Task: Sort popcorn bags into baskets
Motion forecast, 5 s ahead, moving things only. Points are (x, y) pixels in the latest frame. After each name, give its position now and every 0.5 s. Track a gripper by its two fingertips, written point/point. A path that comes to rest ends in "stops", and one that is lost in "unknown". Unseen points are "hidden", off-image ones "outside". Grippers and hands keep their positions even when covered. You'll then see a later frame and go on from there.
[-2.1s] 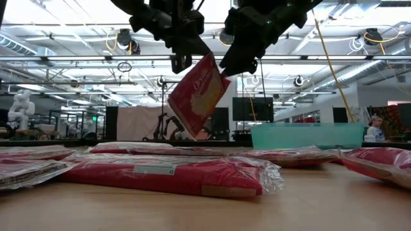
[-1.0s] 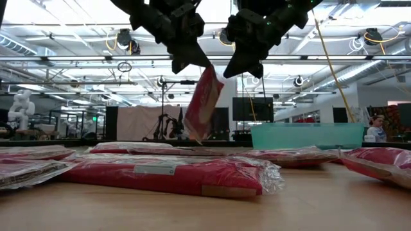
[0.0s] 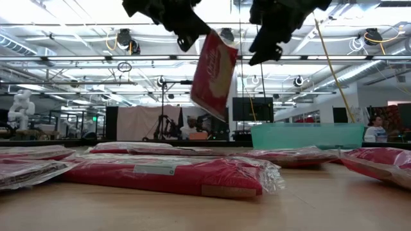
red popcorn bag: (215, 75) (196, 63) (219, 57) (244, 43) (246, 45) (247, 46) (244, 46) (238, 46) (241, 38) (245, 35) (250, 39)
robot's left gripper: (209, 32)/(209, 32) (204, 22)/(204, 22) (203, 37)/(203, 35) (206, 39)/(210, 19) (226, 38)/(230, 18) (229, 34)/(230, 21) (240, 45)/(240, 30) (236, 41)/(236, 39) (231, 34)/(231, 33) (245, 28)/(245, 27) (247, 30)/(247, 27)
robot's right gripper: (249, 52)/(249, 65) (214, 44)/(213, 54) (228, 34)/(228, 36) (251, 25)/(251, 25) (253, 27)/(253, 27) (253, 27)/(253, 27) (251, 27)/(251, 27) (251, 31)/(252, 34) (265, 39)/(271, 50) (260, 32)/(267, 46) (255, 29)/(258, 37)

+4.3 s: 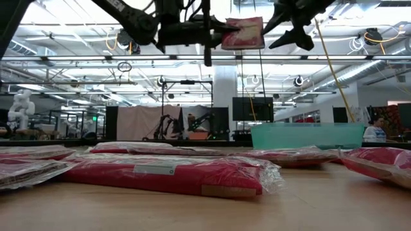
red popcorn bag: (243, 33) (248, 37) (253, 41) (266, 69) (278, 104) (280, 119) (281, 126) (282, 131) (288, 136) hidden hidden
robot's left gripper: (241, 30)/(241, 28) (247, 30)/(247, 29) (247, 34)/(246, 30) (224, 58)/(225, 39) (212, 67)/(215, 54) (215, 64)/(217, 52) (215, 65)/(218, 53) (215, 65)/(217, 53) (215, 65)/(217, 53) (214, 67)/(216, 55) (213, 69)/(215, 57)
robot's right gripper: (261, 35)/(268, 48) (256, 29)/(261, 40) (256, 38)/(256, 38) (272, 66)/(273, 67) (277, 102)/(277, 102) (278, 112)/(279, 112) (278, 118)/(279, 118) (278, 129)/(280, 130) (273, 126)/(283, 132) (273, 126)/(283, 132) (280, 128)/(289, 133)

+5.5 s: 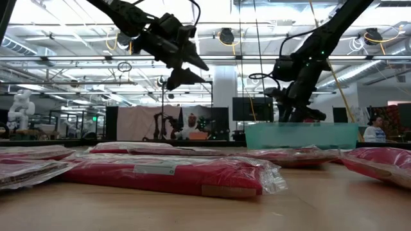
red popcorn bag: (133, 149) (133, 149) (133, 149) (133, 149) (133, 149) (149, 149) (164, 149) (171, 149) (184, 148) (194, 148) (198, 148)
robot's left gripper: (204, 81)/(208, 71) (201, 85)/(206, 75) (205, 83)/(209, 73) (175, 105)/(182, 98) (102, 140)/(111, 135) (97, 153)/(102, 149) (121, 121)/(126, 115) (127, 138)/(127, 136) (140, 150)/(140, 150) (159, 125)/(159, 125) (162, 104)/(162, 104)
robot's right gripper: (279, 131)/(284, 133) (286, 141)/(287, 142) (283, 144)/(283, 144) (273, 110)/(273, 110) (270, 92)/(270, 92) (266, 90)/(266, 90) (265, 89)/(265, 89) (263, 86)/(263, 86) (262, 85)/(262, 85) (249, 68)/(249, 68) (238, 49)/(238, 49)

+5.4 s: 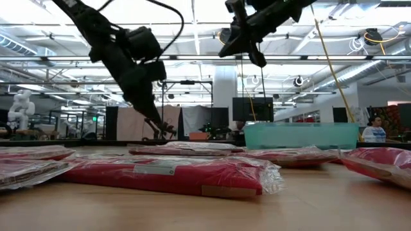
red popcorn bag: (201, 148) (202, 148) (204, 148) (206, 147) (197, 129) (190, 92) (188, 64) (213, 53) (245, 47) (244, 44) (236, 41)
robot's left gripper: (160, 124)/(159, 121) (158, 149)/(153, 149) (168, 137)/(163, 141) (178, 152)/(177, 154) (182, 114)/(182, 114) (183, 61)/(183, 61) (183, 38)/(183, 38) (177, 32)/(179, 27) (162, 50)/(168, 39) (179, 56)/(183, 39) (198, 67)/(200, 47)
robot's right gripper: (220, 56)/(220, 56) (237, 71)/(237, 71) (238, 71)/(238, 71) (238, 71)/(238, 71) (219, 55)/(220, 57) (209, 49)/(212, 63) (191, 46)/(189, 62) (201, 40)/(201, 42) (243, 45)/(244, 46) (251, 48)/(251, 48) (238, 54)/(237, 53)

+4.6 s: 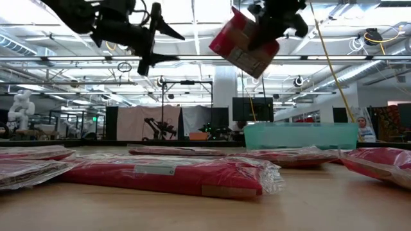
red popcorn bag: (244, 44) (234, 40) (226, 39) (222, 39) (215, 44) (199, 30) (188, 20) (191, 28) (188, 38) (184, 47) (187, 50)
robot's left gripper: (181, 60)/(186, 41) (200, 71)/(202, 51) (204, 73)/(206, 46) (208, 57)/(207, 37) (200, 48)/(200, 46) (178, 46)/(178, 44) (173, 21)/(173, 19) (173, 23)/(172, 21) (164, 34)/(163, 33) (164, 43)/(163, 41) (167, 45)/(166, 43)
robot's right gripper: (249, 50)/(249, 49) (237, 51)/(236, 50) (231, 43)/(230, 42) (227, 46)/(227, 45) (226, 47)/(224, 43) (243, 24)/(248, 28) (246, 1)/(251, 12) (236, 2)/(240, 13) (212, 15)/(214, 26) (206, 23)/(208, 42) (212, 33)/(212, 42)

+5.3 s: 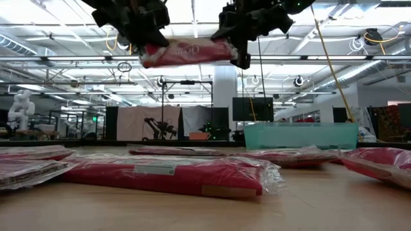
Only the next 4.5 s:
red popcorn bag: (189, 52) (211, 64) (223, 32) (227, 14) (221, 16) (215, 22) (211, 27) (209, 29) (221, 25) (231, 21)
robot's left gripper: (168, 50)/(167, 46) (169, 54)/(173, 40) (177, 28)/(180, 13) (197, 18)/outside (207, 21)/outside (212, 28)/(211, 14) (210, 24)/(209, 22) (206, 29)/(206, 27) (220, 22)/(220, 21) (220, 27)/(220, 24)
robot's right gripper: (212, 39)/(212, 40) (229, 42)/(229, 43) (246, 15)/(246, 15) (244, 7)/(244, 7) (239, 8)/(239, 8) (232, 19)/(232, 19) (234, 21)/(234, 24) (244, 13)/(246, 19) (240, 20)/(242, 26) (240, 18)/(240, 19)

